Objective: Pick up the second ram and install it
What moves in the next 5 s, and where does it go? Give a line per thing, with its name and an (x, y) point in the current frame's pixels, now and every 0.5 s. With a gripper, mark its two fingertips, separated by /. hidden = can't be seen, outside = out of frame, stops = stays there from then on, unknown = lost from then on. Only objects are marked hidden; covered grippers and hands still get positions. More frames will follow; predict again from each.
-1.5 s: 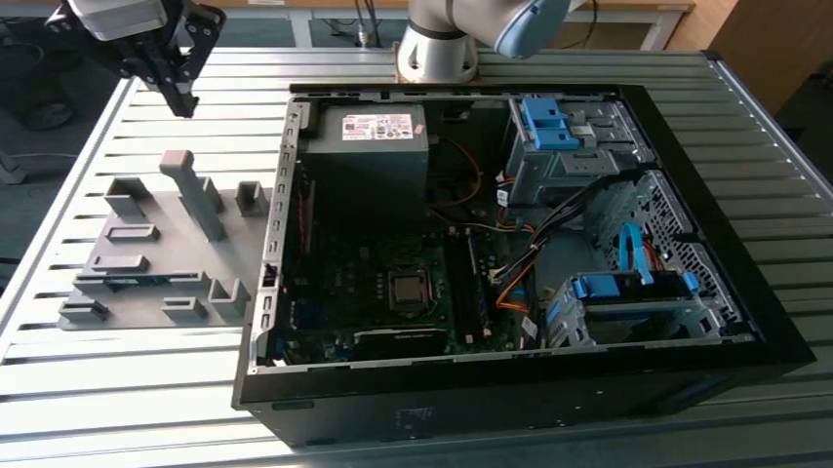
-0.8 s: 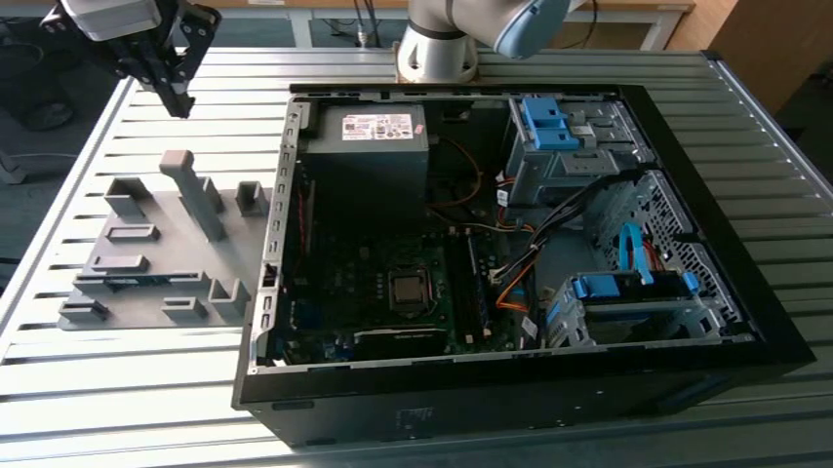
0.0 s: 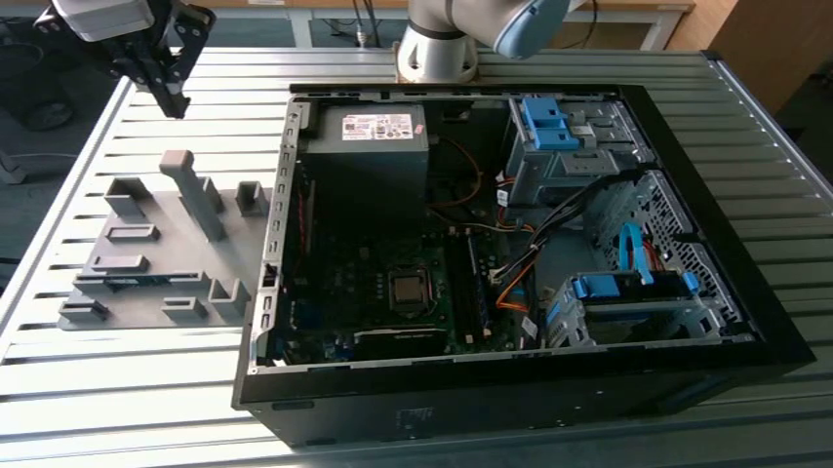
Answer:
gripper: (182, 114)/(181, 114) (179, 114)/(178, 114) (176, 114)/(175, 114) (173, 114)/(172, 114) (170, 115)/(169, 115) (167, 115)/(166, 115) (163, 115)/(162, 115) (160, 115)/(160, 115) (157, 115)/(156, 115) stops

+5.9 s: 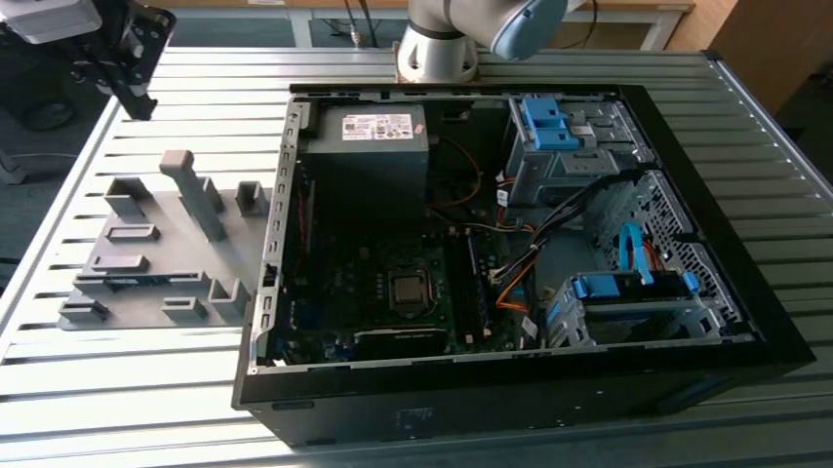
gripper: (148, 116)/(148, 116) (146, 116)/(145, 116) (143, 116)/(142, 116) (140, 116)/(140, 116) (137, 116)/(136, 116) (134, 117)/(134, 117) (131, 117)/(131, 117) (128, 117)/(128, 117) (126, 117)/(125, 117) stops

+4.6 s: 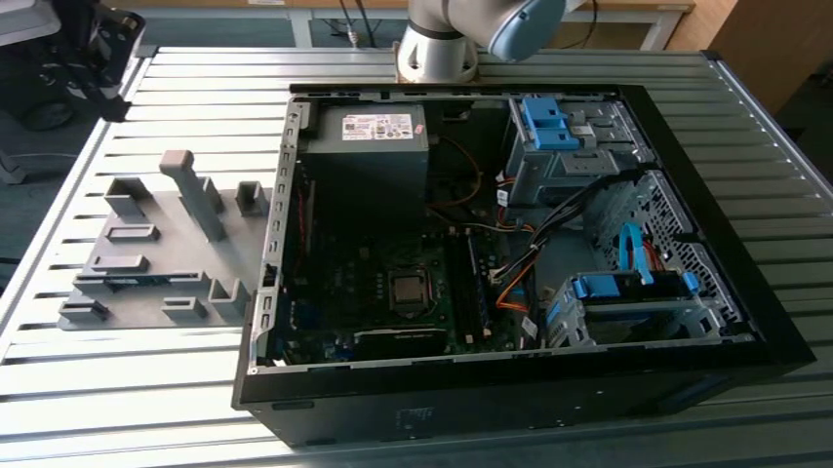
gripper: (122, 118)/(121, 118) (120, 118)/(120, 118) (118, 118)/(117, 118) (116, 119)/(115, 119) (114, 119)/(114, 119) (112, 119)/(112, 119) (111, 119)/(110, 119) (109, 120)/(108, 120) (107, 120)/(106, 120) (103, 120)/(102, 120) (97, 121)/(97, 120)

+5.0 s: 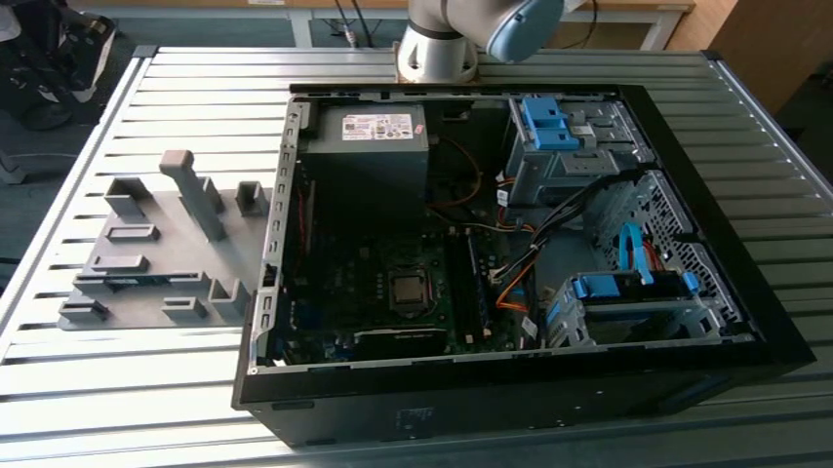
gripper: (97, 121)/(97, 120) (91, 130)/(91, 130) (86, 140)/(85, 140) stops

